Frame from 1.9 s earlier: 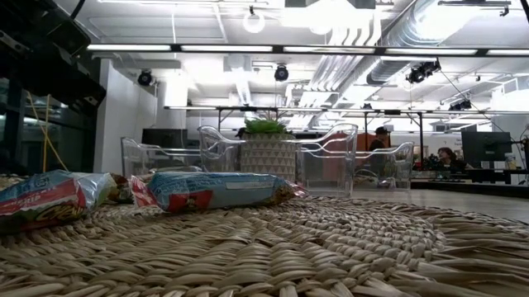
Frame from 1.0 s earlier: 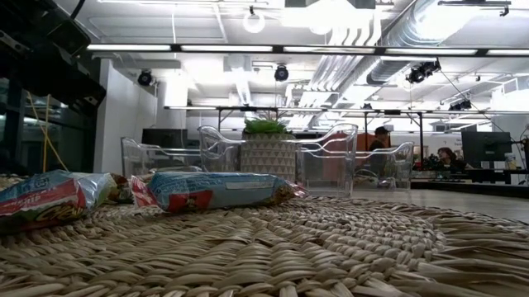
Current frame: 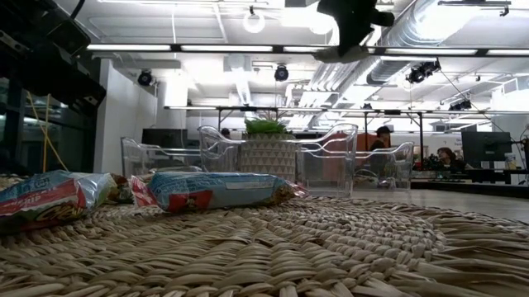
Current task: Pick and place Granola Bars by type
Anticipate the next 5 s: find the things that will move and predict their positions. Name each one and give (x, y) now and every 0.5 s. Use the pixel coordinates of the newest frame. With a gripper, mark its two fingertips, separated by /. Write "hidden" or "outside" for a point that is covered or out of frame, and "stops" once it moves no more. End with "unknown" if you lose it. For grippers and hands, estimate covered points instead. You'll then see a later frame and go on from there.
tan-wrapped granola bar: (341, 54) (357, 68) (360, 92) (363, 113) (365, 127) (363, 131) (363, 134) (365, 137) (365, 144) (365, 150) (366, 172)
robot's right gripper: (340, 57)/(342, 58) (357, 71)/(359, 70) (364, 94)/(365, 94) (365, 116)/(366, 116) (364, 135)/(365, 135) (356, 140)/(356, 140) (359, 140)/(359, 140) (364, 140)/(364, 140) (366, 149)/(367, 149) (366, 153)/(367, 153) (368, 151)/(371, 151)

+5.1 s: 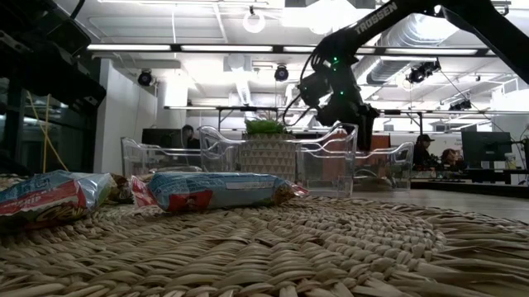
robot's right gripper: (367, 150)/(370, 150) (345, 112)/(351, 114) (296, 45)/(301, 53) outside outside (240, 48)/(234, 60) (266, 115)/(249, 124) (251, 167)/(232, 166) (240, 184)/(223, 180) (243, 215)/(225, 207) (238, 216)/(226, 210)

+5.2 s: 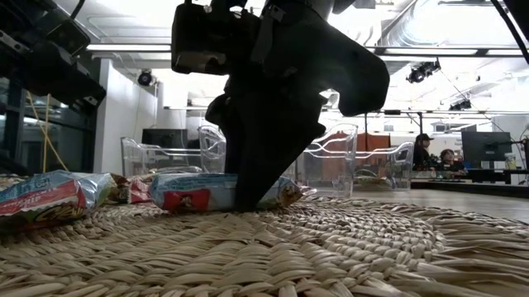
blue and red Chewy granola bar: (217, 192) (177, 142) (138, 93) (114, 63) hidden hidden (255, 10) (281, 44) (280, 104) (274, 139) (269, 161)
robot's right gripper: (237, 216)/(228, 211) (232, 197)/(227, 196) (172, 129)/(177, 145) outside outside outside outside (273, 48)/(277, 52) (280, 107)/(283, 109) (278, 158)/(282, 158) (272, 167)/(276, 167)

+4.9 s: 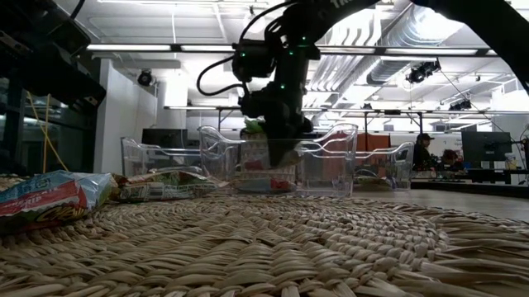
blue and red Chewy granola bar: (269, 162) (268, 160) (269, 161) (269, 160) (271, 163) (274, 172) (278, 180) stops
robot's right gripper: (273, 167)/(277, 168) (269, 166)/(273, 167) (268, 166)/(273, 167) (267, 165)/(272, 167) (269, 166)/(274, 167) (265, 164)/(272, 167) (247, 142)/(258, 151) (216, 56)/(225, 72) outside outside (143, 72)/(145, 75)

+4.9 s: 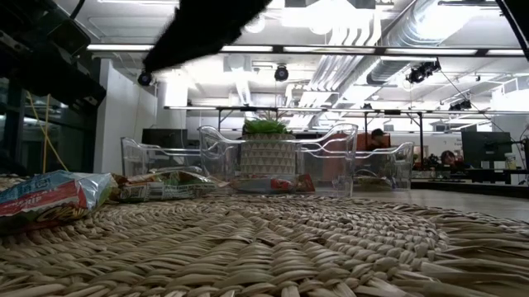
green and white granola bar: (165, 187) (165, 187) (165, 187) (165, 188) (164, 188) (162, 189) (161, 189) (155, 179) (128, 120) (101, 60) (108, 20)
robot's right gripper: (142, 57)/(144, 62) (151, 143)/(149, 138) (160, 172)/(157, 164) (156, 191)/(155, 182) (155, 208)/(155, 202) (151, 207)/(153, 202) (152, 206)/(153, 203) (147, 190)/(150, 188) (124, 135)/(130, 137) (84, 61)/(94, 72) outside/(75, 13)

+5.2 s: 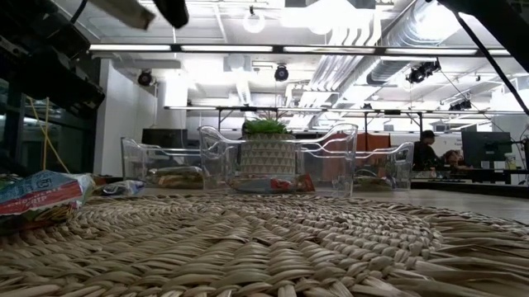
green and white granola bar: (112, 3) hidden hidden hidden hidden (212, 28) (217, 59) (208, 81) (200, 104) (192, 126) (192, 126)
robot's right gripper: outside outside outside outside outside (199, 13)/(204, 18) (203, 42)/(208, 47) (177, 60)/(182, 64) (174, 102)/(179, 105) (188, 128)/(193, 131) (188, 131)/(194, 135)

